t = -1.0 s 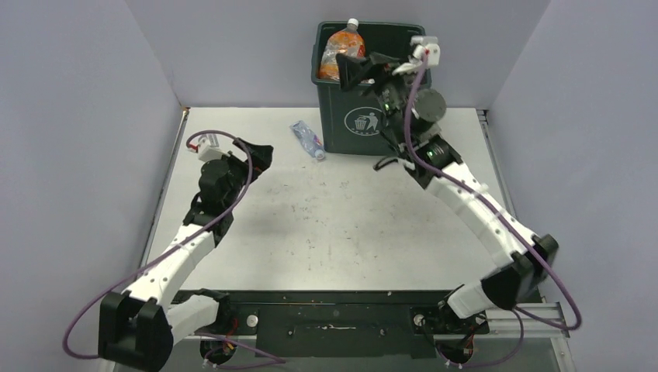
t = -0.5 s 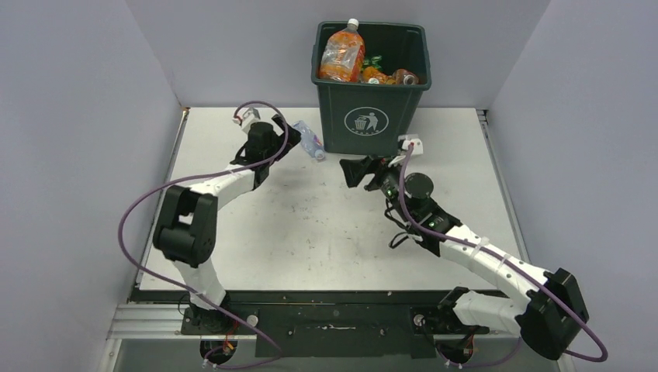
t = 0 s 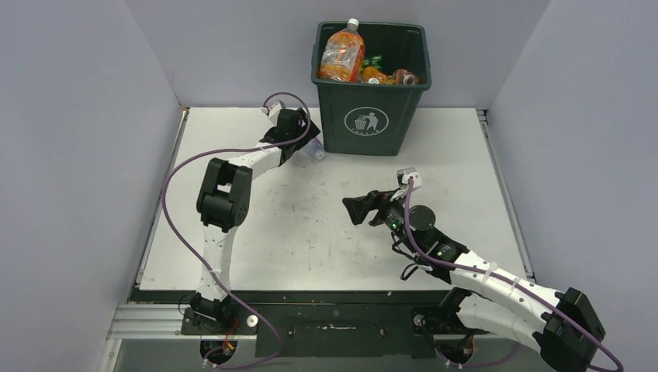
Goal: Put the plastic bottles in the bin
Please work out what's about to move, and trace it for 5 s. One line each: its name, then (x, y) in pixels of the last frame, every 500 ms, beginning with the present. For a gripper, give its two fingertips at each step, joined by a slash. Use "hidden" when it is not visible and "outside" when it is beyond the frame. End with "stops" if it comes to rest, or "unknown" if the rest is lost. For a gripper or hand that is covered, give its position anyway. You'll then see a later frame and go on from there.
crushed clear plastic bottle: (307, 140) (307, 141) (299, 154) (294, 164) (290, 161) (289, 168) (285, 166) (328, 124) (413, 50) (395, 47) (384, 63)
robot's left gripper: (298, 145)/(317, 130) (306, 150)/(315, 144) (297, 162)/(304, 157) (292, 177)/(297, 171) (290, 178)/(293, 173) (287, 184)/(291, 180) (288, 187)/(293, 184) (274, 191)/(290, 181) (208, 173)/(237, 162) (206, 185)/(240, 175) (205, 186)/(240, 178)
robot's right gripper: (344, 199)/(368, 193) (352, 198)/(376, 191) (357, 199)/(382, 192) (346, 205)/(371, 197) (314, 211)/(338, 200) (293, 203)/(315, 191) (288, 202)/(302, 195) (302, 196)/(309, 192) (399, 89)/(411, 92) (389, 60)/(400, 64) (377, 53)/(408, 62)

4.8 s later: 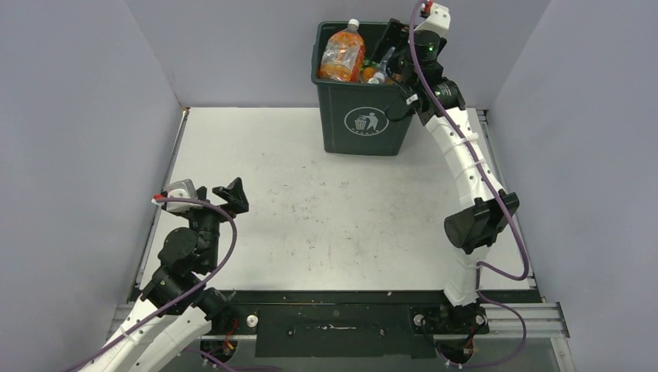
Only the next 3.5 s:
robot's left gripper: (205, 185)/(239, 177) (205, 187)/(240, 179) (219, 190)/(254, 184) (223, 192)/(254, 186) (205, 200)/(234, 192) (215, 193)/(244, 190) stops
robot's right gripper: (378, 45)/(409, 55) (380, 77)/(413, 84) (393, 146)/(422, 155) (404, 185)/(428, 199) (434, 174)/(460, 190) (442, 190)/(469, 201) (431, 185)/(459, 191) (423, 186)/(451, 188)

